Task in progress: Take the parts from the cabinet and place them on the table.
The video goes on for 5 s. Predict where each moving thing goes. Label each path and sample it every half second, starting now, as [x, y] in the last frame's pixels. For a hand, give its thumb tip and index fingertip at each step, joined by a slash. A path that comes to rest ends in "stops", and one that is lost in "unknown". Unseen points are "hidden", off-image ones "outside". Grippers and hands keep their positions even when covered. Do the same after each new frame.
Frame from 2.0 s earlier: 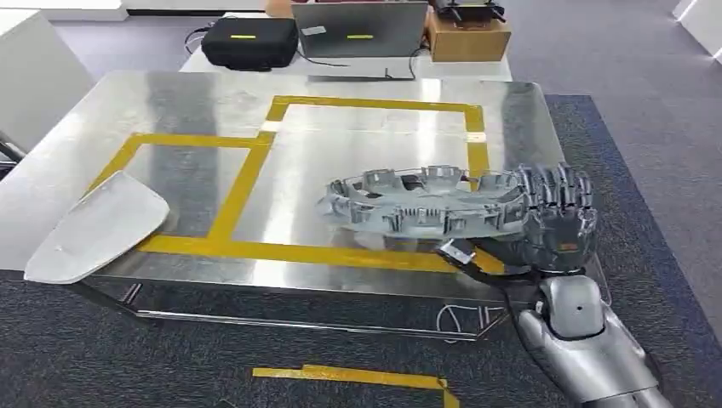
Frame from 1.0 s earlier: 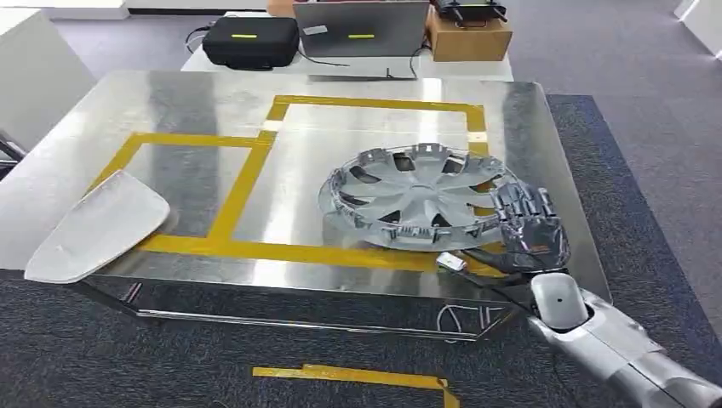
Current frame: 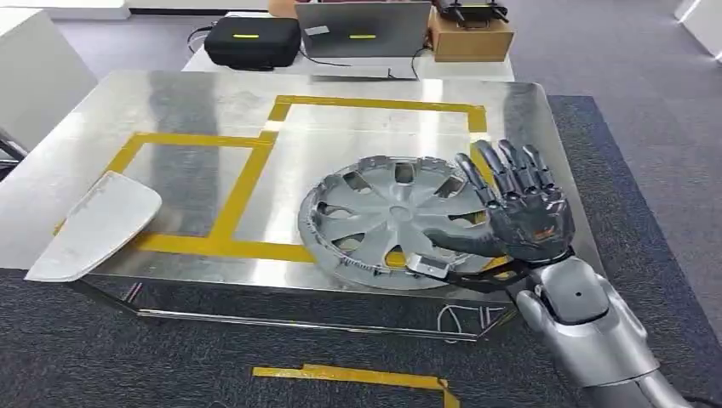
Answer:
silver hubcap: [400, 222] [398, 222] [402, 222] [405, 222] [381, 211] [366, 195] [363, 171] [358, 152] [344, 135] [343, 119] [337, 101]
white mirror cover: [96, 228] [105, 229] [109, 228] [113, 227] [97, 219] [91, 204] [98, 177] [109, 158] [106, 144] [117, 127] [126, 110]
five-fingered robot hand: [424, 233]/[459, 156] [431, 231]/[472, 151] [435, 228]/[479, 148] [439, 225]/[486, 145] [439, 224]/[488, 146] [441, 222]/[492, 145] [449, 220]/[500, 143] [460, 230]/[513, 156] [522, 284]/[575, 221] outside outside

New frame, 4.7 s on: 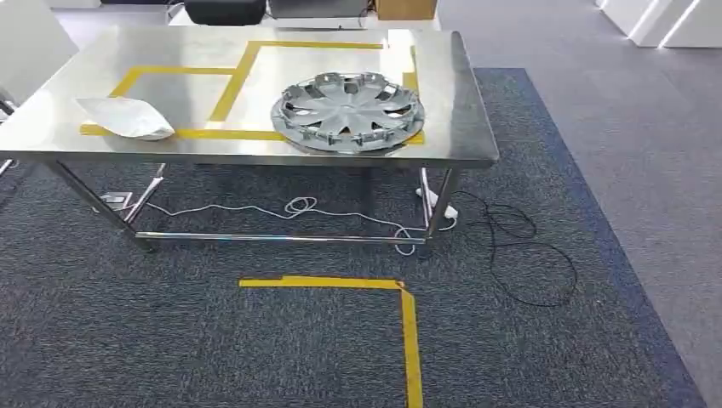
silver hubcap: [347, 113] [329, 94] [329, 74] [328, 57] [334, 50] [333, 47] [280, 49] [196, 54] [109, 65] [41, 82] hidden
white mirror cover: [128, 118] [125, 105] [134, 83] [142, 65] [151, 55] [152, 52] [95, 64] [23, 77] hidden hidden hidden
human hand on the left: outside outside outside outside outside outside outside outside [637, 230]/[654, 245] [556, 196]/[574, 208] [484, 174]/[499, 184]

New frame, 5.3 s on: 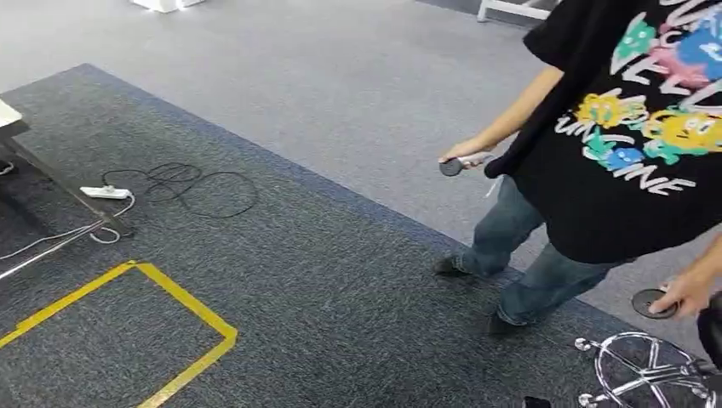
human hand on the left: [440, 160]/[455, 169] [374, 155]/[389, 163] [308, 151]/[323, 159] [245, 160]/[261, 166] [160, 176]/[176, 178] [104, 194]/[121, 195] [102, 195]/[118, 196] [12, 228]/[29, 227] outside outside outside
human hand on the right: [651, 310]/[675, 316] [589, 267]/[611, 270] [528, 227]/[547, 227] [468, 206]/[484, 205] [390, 192]/[405, 189] [347, 189]/[361, 187] [346, 190]/[360, 188] [267, 194]/[281, 190] [207, 205]/[220, 201] [139, 225]/[153, 220] outside

